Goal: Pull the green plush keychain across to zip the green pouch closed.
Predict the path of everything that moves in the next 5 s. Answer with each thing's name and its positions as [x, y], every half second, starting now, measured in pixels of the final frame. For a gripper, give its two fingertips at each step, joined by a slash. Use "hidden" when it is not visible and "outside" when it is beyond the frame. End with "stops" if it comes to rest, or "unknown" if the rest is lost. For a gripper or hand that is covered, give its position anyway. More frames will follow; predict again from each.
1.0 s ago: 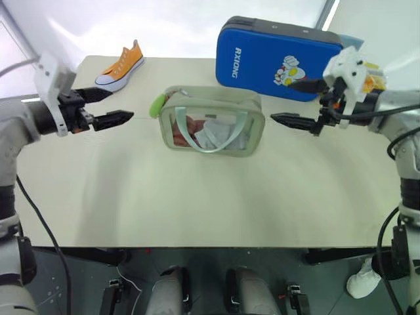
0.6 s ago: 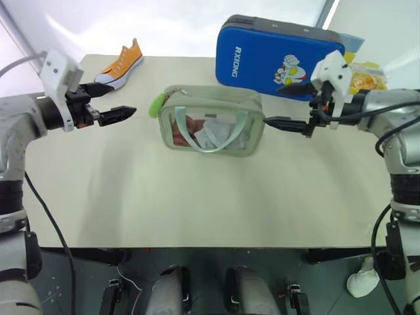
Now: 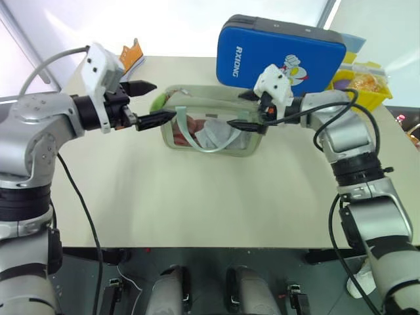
green pouch with clear window: [212, 121] [210, 124] [207, 135] [205, 139] stops
green plush keychain: [159, 104] [156, 106] [150, 117] [147, 124] [145, 122] [175, 100] [187, 113] [188, 112] [190, 114] [196, 136] [196, 136]
left gripper: [157, 87]/[177, 114] [144, 98]/[165, 122] [130, 107]/[152, 130] [128, 115]/[145, 134] [138, 122]/[146, 131] [173, 102]/[175, 107] [174, 110]/[185, 129] [151, 119]/[170, 145] [161, 134]/[163, 136] stops
right gripper: [238, 96]/[226, 122] [235, 108]/[230, 117] [240, 117]/[237, 133] [247, 123]/[244, 139] [247, 129]/[243, 139] [243, 131]/[239, 138] [243, 130]/[238, 137] [243, 127]/[238, 134] [240, 124]/[236, 140] [184, 104]/[182, 128] [209, 127]/[205, 150]

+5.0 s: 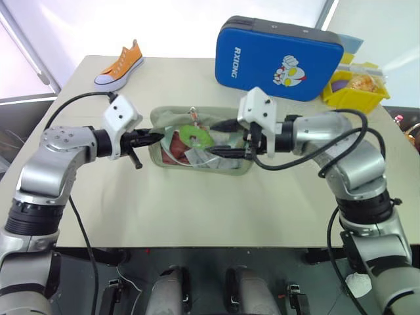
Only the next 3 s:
green plush keychain: [196, 136] [194, 136] [194, 136] [202, 138] [255, 99] [287, 138] [261, 168]
right gripper: [209, 127]/[205, 150] [209, 133]/[202, 150] [204, 131]/[194, 149] [209, 132]/[203, 140] [262, 89]/[261, 96] [293, 134]/[293, 139] [261, 165]/[260, 171]

